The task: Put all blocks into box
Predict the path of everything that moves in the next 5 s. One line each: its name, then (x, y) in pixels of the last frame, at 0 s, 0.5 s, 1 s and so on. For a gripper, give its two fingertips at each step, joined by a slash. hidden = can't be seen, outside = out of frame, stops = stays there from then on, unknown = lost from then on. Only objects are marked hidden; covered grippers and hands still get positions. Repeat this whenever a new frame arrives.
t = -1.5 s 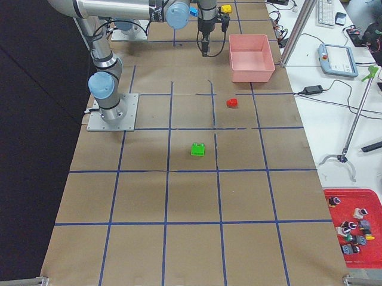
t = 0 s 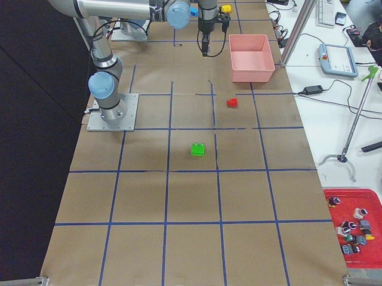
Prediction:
green block: (198, 150) (198, 150) (198, 150) (198, 150) (198, 150) (198, 150) (198, 150) (198, 150) (198, 150) (203, 144) (214, 132)
robot's left gripper: outside outside outside (199, 2)/(191, 6) (199, 8)/(192, 13) (198, 11)/(191, 15) (197, 12)/(192, 15) (198, 12)/(193, 15) (199, 10)/(194, 14) outside/(200, 2) outside
robot's right gripper: (207, 44)/(205, 56) (209, 54)/(209, 68) (208, 88)/(209, 104) (207, 118)/(208, 134) (203, 134)/(204, 149) (202, 139)/(203, 154) (201, 140)/(202, 155) (200, 141)/(201, 156) (199, 143)/(200, 158) (197, 146)/(198, 156) (204, 138)/(205, 148)

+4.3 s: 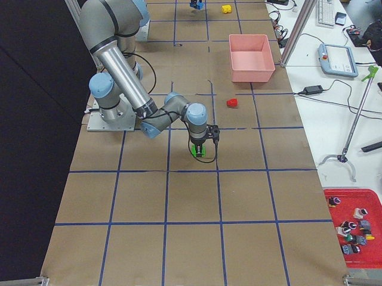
green block: (198, 150) (209, 138) (220, 126) (230, 103) (240, 79) (250, 55) (250, 58) (248, 65) hidden hidden hidden
blue block: (196, 5) hidden hidden hidden hidden (241, 50) (241, 50) (241, 50) hidden hidden hidden
robot's left gripper: (201, 6)/(196, 10) outside outside (250, 9)/(250, 13) (248, 30)/(249, 35) (247, 32)/(250, 39) (250, 24)/(254, 31) (251, 5)/(254, 12) outside outside outside
robot's right gripper: (198, 145)/(199, 157) (198, 144)/(198, 154) (219, 122)/(221, 132) (246, 81)/(252, 89) (250, 57)/(257, 65) (250, 45)/(256, 53) (250, 43)/(256, 52) (249, 41)/(258, 54) (249, 54)/(257, 67) (240, 80)/(244, 93) (234, 93)/(235, 105)

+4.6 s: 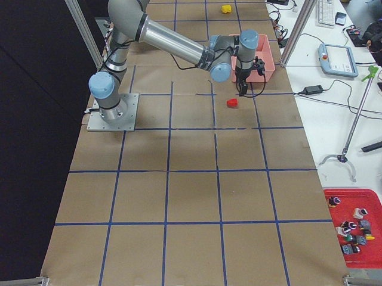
red block: (232, 102) (232, 102) (232, 102) (232, 102) (235, 99) (237, 95) (241, 88) (250, 73) (259, 58) (263, 56) (261, 67)
yellow block: (226, 9) (226, 9) (226, 9) (226, 9) (227, 8) (227, 6) (227, 5) hidden hidden hidden (245, 7)
robot's left gripper: outside outside/(236, 1) (227, 4)/(231, 10) (225, 8)/(229, 13) (225, 10)/(229, 15) (225, 10)/(228, 13) (228, 4)/(231, 8) outside outside outside (245, 10)/(247, 15)
robot's right gripper: (238, 84)/(241, 96) (233, 95)/(234, 106) (234, 96)/(235, 107) (235, 97)/(236, 108) (234, 100)/(235, 108) (234, 102)/(235, 106) (244, 88)/(245, 92) (255, 60)/(256, 65) (263, 49)/(264, 54) (262, 44)/(265, 55) (262, 44)/(265, 56)

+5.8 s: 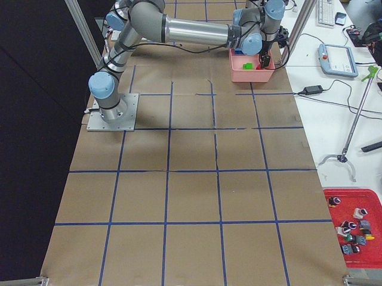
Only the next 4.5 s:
robot's left gripper: (248, 35)/(250, 40) (250, 31)/(253, 39) (246, 6)/(248, 14) outside outside outside stops
robot's right gripper: (258, 55)/(262, 68) (241, 49)/(245, 62) (209, 37)/(214, 49) (198, 38)/(202, 49) (197, 42)/(200, 53) stops

